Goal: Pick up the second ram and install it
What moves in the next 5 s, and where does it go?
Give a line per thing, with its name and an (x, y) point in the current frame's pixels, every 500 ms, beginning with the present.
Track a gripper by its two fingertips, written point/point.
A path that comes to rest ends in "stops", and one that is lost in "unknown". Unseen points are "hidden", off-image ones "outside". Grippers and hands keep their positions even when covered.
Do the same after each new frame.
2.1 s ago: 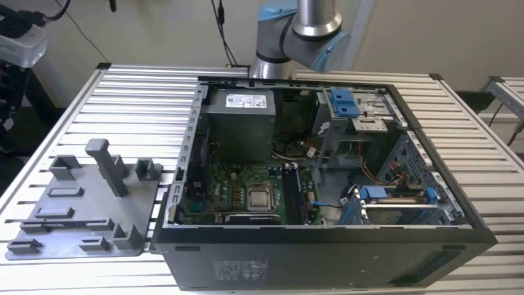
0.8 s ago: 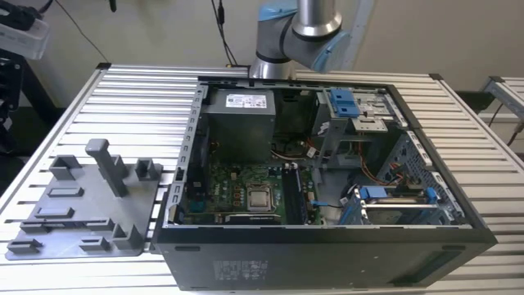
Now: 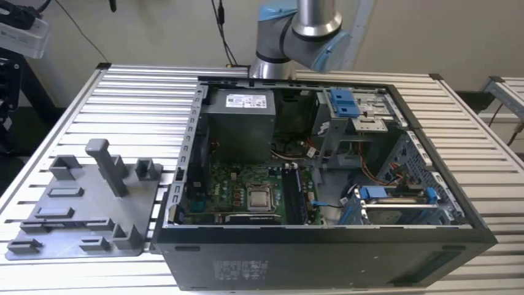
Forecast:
gripper: (4, 153)/(3, 154) (4, 153)/(3, 154) (8, 150)/outside (14, 144)/outside (14, 144)/outside (14, 144)/outside (14, 144)/outside (16, 147)/outside (19, 150)/outside (23, 154)/(3, 172) (25, 157)/(6, 175)

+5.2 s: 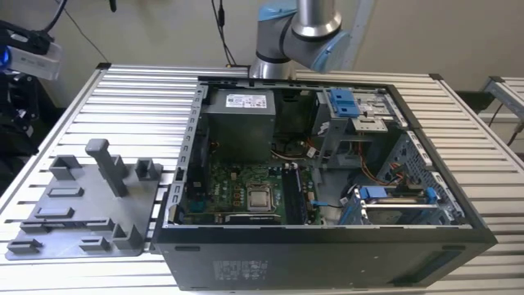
gripper: (26, 157)/(7, 176) (28, 160)/(10, 179) (29, 161)/(11, 180) (29, 161)/(11, 180) (31, 163)/(12, 181) (33, 165)/(15, 184) (35, 168)/(17, 186) (38, 171)/(20, 189) (40, 174)/(23, 192) (42, 175)/(26, 194) (45, 177)/(29, 195)

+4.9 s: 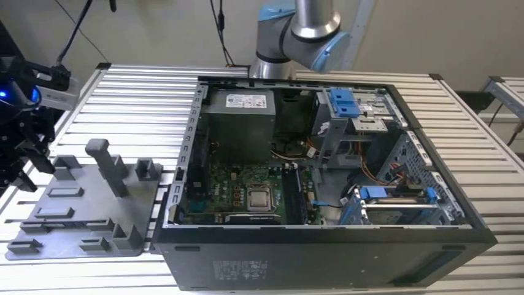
gripper: (44, 177)/(29, 195) (46, 178)/(31, 196) (46, 178)/(31, 196) (47, 179)/(32, 197) (49, 181)/(34, 199) (51, 184)/(37, 202) (53, 186)/(39, 204) (54, 187)/(40, 205) (55, 189)/(42, 206) (57, 190)/(43, 208) (58, 192)/(45, 210)

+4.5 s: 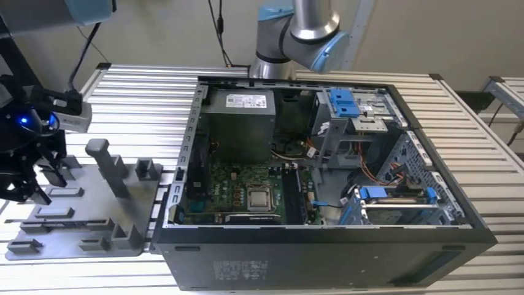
gripper: (57, 190)/(43, 208) (58, 192)/(45, 210) (59, 194)/(46, 211) (59, 194)/(46, 211) (59, 194)/(47, 211) (60, 194)/(47, 212) (61, 196)/(49, 214) (62, 198)/(51, 215) (62, 199)/(52, 217) stops

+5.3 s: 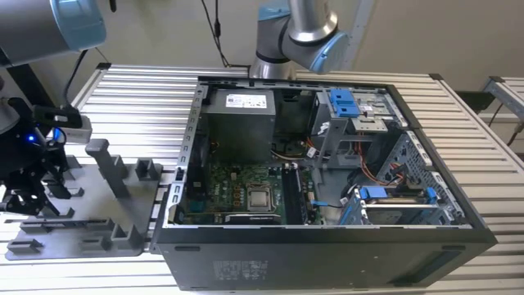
gripper: (62, 202)/(52, 220) (62, 203)/(52, 220) (63, 204)/(53, 221) (64, 206)/(55, 223) (64, 208)/(55, 225) (63, 210)/(54, 227) (63, 214)/(54, 231) (63, 216)/(55, 233) (64, 218)/(57, 235) stops

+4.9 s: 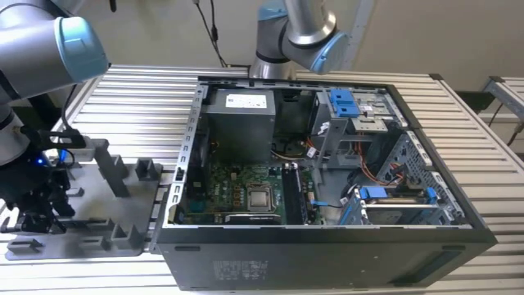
gripper: (66, 220)/(59, 237) (66, 221)/(59, 238) (66, 221)/(60, 237) (64, 226)/(62, 233) (64, 228)/(63, 231) (64, 228)/(63, 231) (64, 228)/(63, 231) (64, 228)/(63, 231) (62, 227)/(62, 229) (59, 224)/(59, 227) (57, 222)/(56, 224)

